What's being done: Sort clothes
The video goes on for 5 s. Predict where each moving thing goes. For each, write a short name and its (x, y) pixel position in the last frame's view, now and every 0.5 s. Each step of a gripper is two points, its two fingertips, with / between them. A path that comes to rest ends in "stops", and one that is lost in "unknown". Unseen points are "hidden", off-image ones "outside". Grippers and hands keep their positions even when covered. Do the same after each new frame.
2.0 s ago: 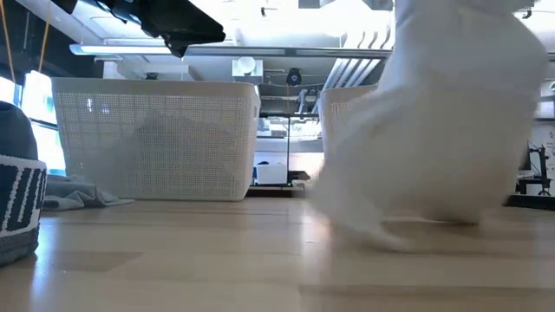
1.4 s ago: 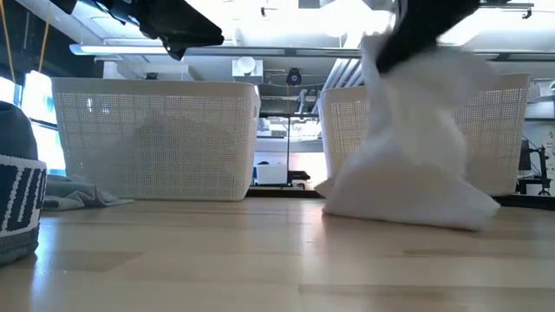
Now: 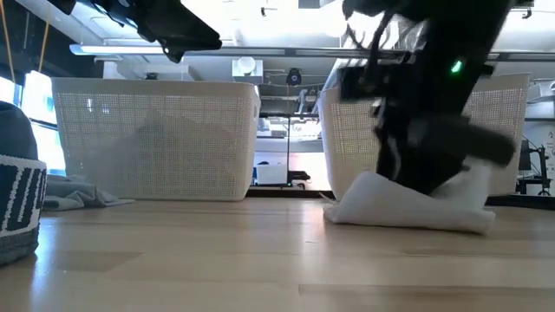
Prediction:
white cloth: (413, 199) (402, 191) (375, 21) (409, 76) hidden hidden hidden hidden hidden hidden hidden
light gray cloth: (75, 194) (75, 194) (75, 194) (75, 194) (75, 194) (75, 194) (83, 195) (97, 196) (111, 197) (191, 155) (213, 142)
robot's left gripper: (221, 43)/(219, 38) (220, 44)/(218, 39) (220, 45)/(218, 40) (220, 45)/(218, 40) (220, 44)/(218, 39) outside (137, 76)/(136, 73) (55, 167)/(62, 172) (77, 207)/(87, 211) (200, 125)/(200, 125) (207, 110)/(207, 110)
robot's right gripper: (387, 212)/(379, 195) (369, 199)/(367, 197) (366, 9)/(366, 9) (396, 70)/(399, 69) (403, 76)/(413, 72) outside/(356, 2) (332, 60)/(329, 73) (266, 110)/(271, 119) (263, 108)/(269, 117) (252, 107)/(256, 116) (211, 52)/(222, 65)

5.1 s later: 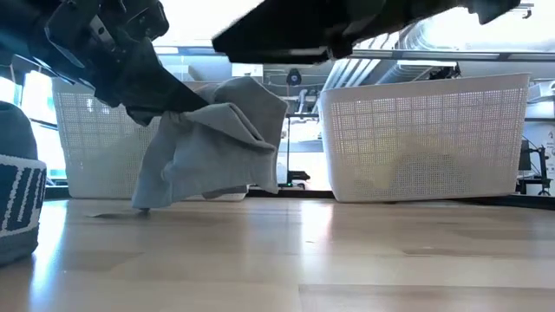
light gray cloth: (212, 143) (217, 140) (275, 81) (333, 21) hidden hidden hidden hidden hidden hidden hidden
robot's left gripper: (208, 110)/(207, 110) (218, 79)/(218, 78) (227, 39)/(222, 24) (221, 81)/(215, 64) (225, 86)/(223, 70) (224, 91)/(222, 76) (222, 96)/(220, 80) (202, 83)/(193, 75) (58, 76)/(41, 68) outside outside
robot's right gripper: (217, 52)/(229, 61) (213, 92)/(225, 92) (223, 102)/(224, 102) outside (389, 72)/(390, 72) (415, 144)/(421, 141) (420, 99)/(434, 96) (367, 43)/(370, 51) (351, 25)/(345, 42) (307, 67)/(307, 80) (296, 55)/(298, 71)

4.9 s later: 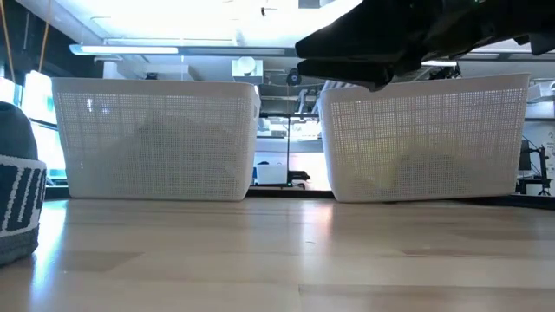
plain dark garment: hidden (114, 116) (164, 61) hidden hidden hidden hidden hidden hidden hidden hidden
dark gray Puma underwear: (16, 184) (16, 184) (16, 184) (16, 184) (16, 184) (16, 184) (16, 184) (16, 184) (25, 186) (80, 192) (164, 164)
robot's left gripper: outside (112, 27)/(112, 26) outside (179, 40)/(180, 40) (194, 116)/(203, 118) (207, 50)/(214, 44) outside outside outside outside (197, 56)/(197, 55)
robot's right gripper: (296, 55)/(298, 71) (296, 53)/(298, 73) (295, 54)/(297, 74) (291, 59)/(295, 77) (291, 59)/(295, 78) (291, 60)/(295, 79) (291, 60)/(295, 78) (289, 53)/(294, 73) (293, 54)/(297, 75) (306, 109)/(303, 118) (208, 111)/(220, 112)

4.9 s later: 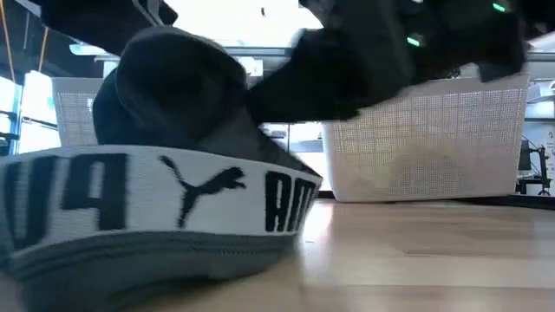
dark gray Puma underwear: (156, 178) (196, 108) (195, 107) (194, 105) (193, 104) hidden hidden hidden hidden hidden hidden
robot's left gripper: (190, 74)/(189, 74) outside outside outside (198, 83)/(202, 83) (176, 61)/(184, 61) (184, 56)/(190, 58) (203, 149)/(204, 149) (209, 60)/(210, 59) (143, 11)/(143, 8) outside
robot's right gripper: (224, 120)/(233, 122) (233, 76)/(250, 70) outside (298, 15)/(315, 16) (300, 18)/(316, 19) (306, 32)/(322, 34) (303, 53)/(318, 50) (302, 57)/(317, 55) (307, 54)/(322, 51) (315, 47)/(329, 44) (315, 46)/(328, 44)

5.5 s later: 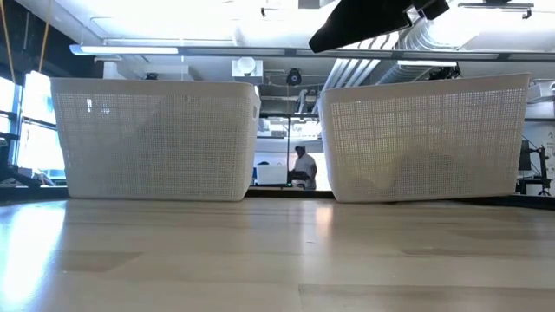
black sock: hidden (54, 166) (210, 32) (184, 50) hidden hidden hidden hidden hidden hidden hidden
white perforated basket: (156, 139) (156, 139) (156, 139) (156, 139) (156, 139) (156, 139) (156, 139) (154, 138) (131, 129) stops
robot's left gripper: outside (19, 20)/(18, 19) outside (180, 5)/(180, 5) (198, 87)/(200, 87) (188, 72)/(197, 71) (170, 78)/(166, 75) (149, 108)/(148, 108) (119, 98)/(119, 98) (124, 104)/(118, 104) (140, 65)/(136, 60)
robot's right gripper: (314, 47)/(328, 45) (313, 47)/(328, 45) (313, 47)/(328, 45) (312, 49)/(326, 47) (311, 53)/(325, 51) (311, 53)/(325, 52) (311, 54)/(325, 52) (311, 53)/(325, 52) (310, 52)/(324, 52) (309, 52)/(324, 52) outside/(358, 1)

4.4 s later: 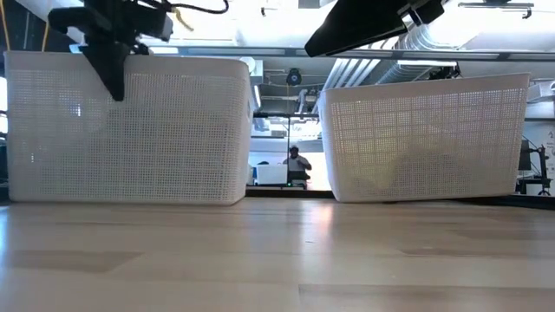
white perforated basket: (423, 140) (423, 140) (423, 140) (423, 140) (426, 138) (435, 138) (431, 139) stops
robot's left gripper: (125, 102)/(122, 101) (131, 81)/(126, 77) (199, 2)/outside (211, 2)/outside outside outside (177, 15)/(173, 6) (121, 42)/(111, 31) (61, 116)/(56, 114) (81, 24)/(65, 7) (75, 97)/(71, 96)
robot's right gripper: (309, 52)/(324, 52) (335, 10)/(344, 11) (397, 43)/(397, 41) (389, 78)/(387, 73) (389, 91)/(389, 91) (406, 98)/(406, 98) (425, 100)/(420, 99) (384, 2)/(380, 9) outside/(450, 12) outside/(504, 19) (456, 140)/(454, 143)

